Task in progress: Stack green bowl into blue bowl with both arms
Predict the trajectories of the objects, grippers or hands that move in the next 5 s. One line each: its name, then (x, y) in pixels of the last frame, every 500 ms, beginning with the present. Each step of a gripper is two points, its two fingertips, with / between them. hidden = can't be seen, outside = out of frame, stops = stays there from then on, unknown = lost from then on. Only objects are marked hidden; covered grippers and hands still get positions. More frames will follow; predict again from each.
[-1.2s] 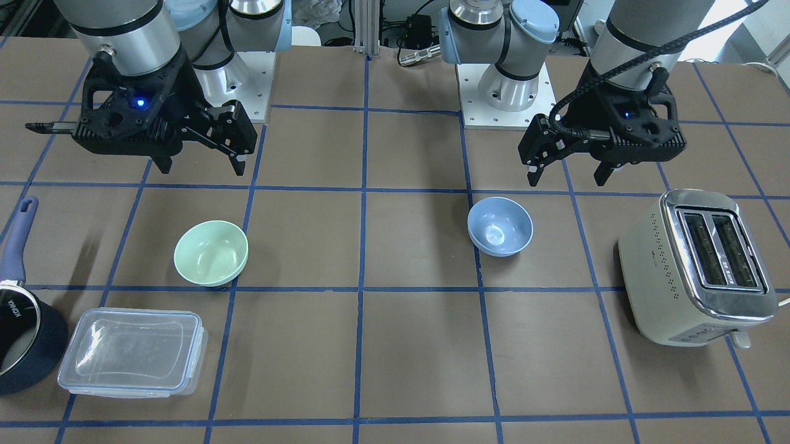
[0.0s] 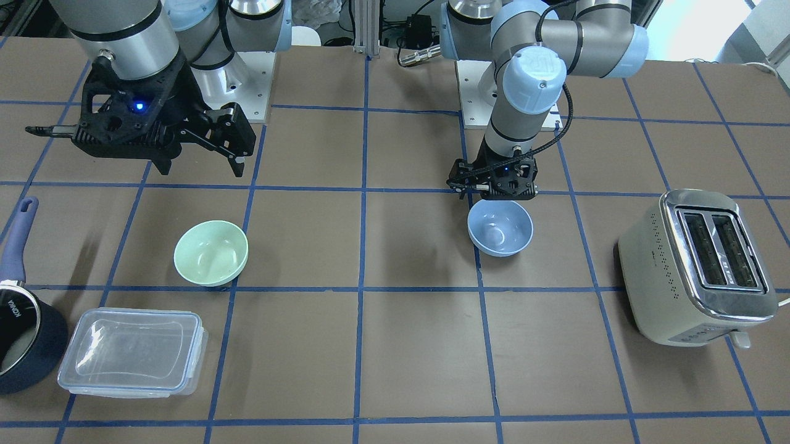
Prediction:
blue bowl: (500, 226) (501, 221) (502, 216) (477, 231) (439, 256) (403, 279) (391, 289) (379, 294) (368, 288) stops
robot's left gripper: (505, 196)/(462, 196) (493, 207)/(456, 207) (476, 214)/(462, 214) (464, 229)/(461, 229) (414, 255)/(411, 255) (370, 286)/(367, 287) (359, 297)/(357, 297) (344, 303)/(342, 304) (346, 288)/(332, 291) (420, 272)/(370, 275) (536, 241)/(474, 233)
robot's right gripper: (238, 171)/(172, 169) (238, 171)/(171, 169) (237, 171)/(171, 169) (237, 170)/(171, 169) (238, 171)/(171, 169) (235, 171)/(169, 169) (208, 176)/(141, 176) (184, 188)/(125, 189) (195, 220)/(145, 223) (202, 237)/(159, 238) (195, 244)/(181, 244)

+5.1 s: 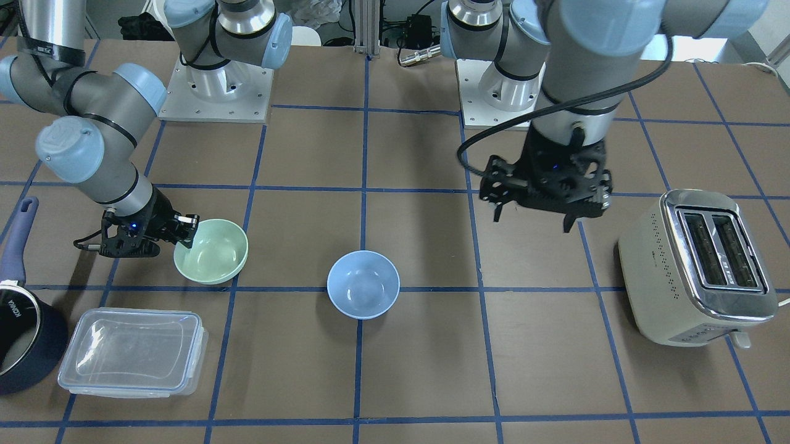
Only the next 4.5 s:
green bowl: (211, 252) (266, 251) (322, 249) (349, 262) (362, 280) stops
robot's left gripper: (556, 231)/(493, 222) (621, 177)/(557, 174) (607, 174)/(546, 176) (597, 175)/(537, 179) (596, 174)/(535, 178) (593, 173)/(533, 176) (593, 174)/(533, 177) (592, 179)/(532, 183) (594, 187)/(534, 191) (584, 187)/(525, 188)
robot's right gripper: (193, 244)/(182, 244) (199, 241)/(197, 241) (283, 245)/(281, 245) (327, 257)/(325, 257) (337, 265)/(322, 264) (326, 261)/(280, 256) (260, 188)/(198, 190) (206, 130)/(145, 137) (196, 135)/(132, 133) (191, 151)/(127, 143)

